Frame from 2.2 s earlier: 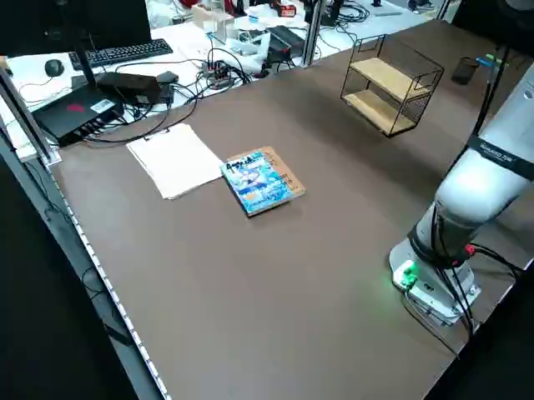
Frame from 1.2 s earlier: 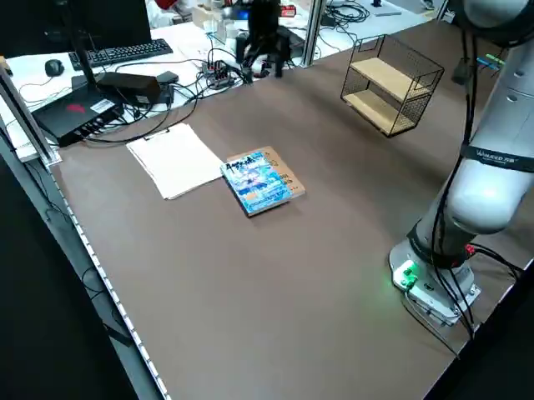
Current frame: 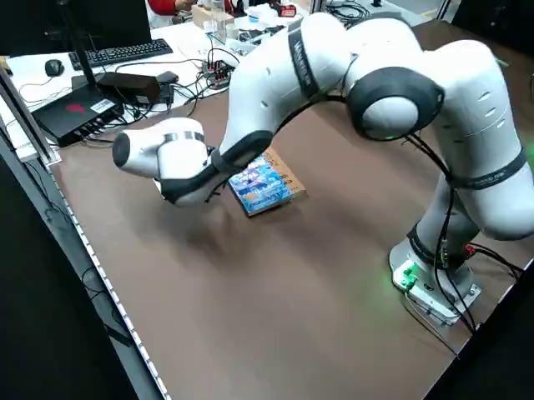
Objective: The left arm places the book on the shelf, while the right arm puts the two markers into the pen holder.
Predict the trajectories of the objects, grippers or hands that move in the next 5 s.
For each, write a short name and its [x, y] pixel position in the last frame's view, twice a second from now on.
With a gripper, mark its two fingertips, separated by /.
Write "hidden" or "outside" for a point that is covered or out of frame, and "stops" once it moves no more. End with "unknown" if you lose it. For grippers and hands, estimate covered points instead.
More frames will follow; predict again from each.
blue book: [257, 182] [257, 182] [257, 182] [257, 182] [257, 179] [259, 171] [261, 164] [277, 137] [300, 104] [322, 70] hidden
blue marker: hidden hidden [488, 64] [488, 64] [489, 61] [490, 52] [491, 43] [490, 38] [488, 33] [487, 28] [480, 34]
left gripper: [233, 162]/[235, 192] [236, 169]/[238, 194] [238, 175]/[240, 197] [240, 180]/[242, 195] [242, 180]/[243, 188] [243, 172]/[244, 180] [245, 165]/[246, 172] [261, 138]/[262, 146] [283, 105]/[284, 112] [305, 72]/[306, 79] [327, 62]/[328, 69]
right gripper: outside outside [477, 64]/[486, 57] [478, 63]/[484, 58] [479, 59]/[482, 56] [480, 51]/[484, 47] [482, 42]/[485, 39] [482, 35]/[485, 32] [481, 28]/[485, 25] [480, 21]/[484, 19] [475, 27]/[480, 25]

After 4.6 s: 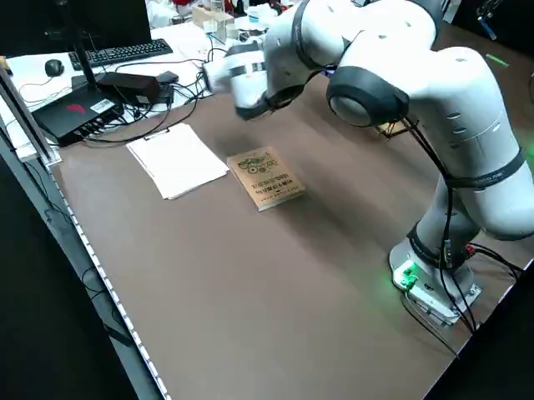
blue book: [326, 63] hidden hidden hidden hidden hidden hidden hidden [390, 78] stops
blue marker: [486, 28] [478, 36] [471, 43] hidden hidden hidden [471, 69] stops
left gripper: [310, 65]/[310, 72] [332, 61]/[333, 68] [353, 57]/[354, 64] [367, 56]/[368, 63] [371, 59]/[372, 66] [374, 63]/[375, 69] [376, 67]/[377, 73] [377, 72]/[378, 79] [378, 78]/[379, 85] [377, 74]/[378, 90] [370, 69]/[370, 93]
right gripper: [480, 20]/[484, 17] [474, 29]/[479, 27] [468, 37]/[474, 35] [463, 37]/[472, 36] outside outside outside outside [487, 58]/[496, 53] [488, 58]/[493, 54] [486, 54]/[490, 51]

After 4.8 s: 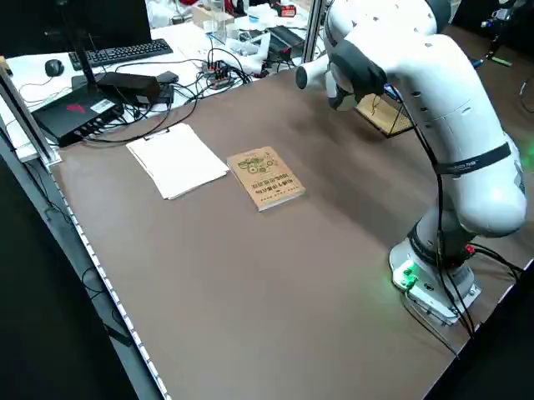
green marker: [500, 61] [491, 54] [482, 47] [475, 43] [471, 52] [467, 62] [465, 67] stops
left gripper: [377, 71]/[377, 93] [360, 67]/[358, 92] [344, 64]/[340, 91] [326, 57]/[323, 84] [306, 39]/[314, 55] [285, 20]/[305, 25] [285, 22]/[311, 20] [297, 33]/[323, 29] [298, 28]/[324, 25] [299, 23]/[324, 21] [299, 22]/[325, 19]
right gripper: [488, 58]/[491, 55] [483, 48]/[487, 45] [477, 37]/[482, 36] [473, 29]/[478, 29] [470, 30]/[480, 30] [468, 31]/[481, 32] outside outside outside outside outside

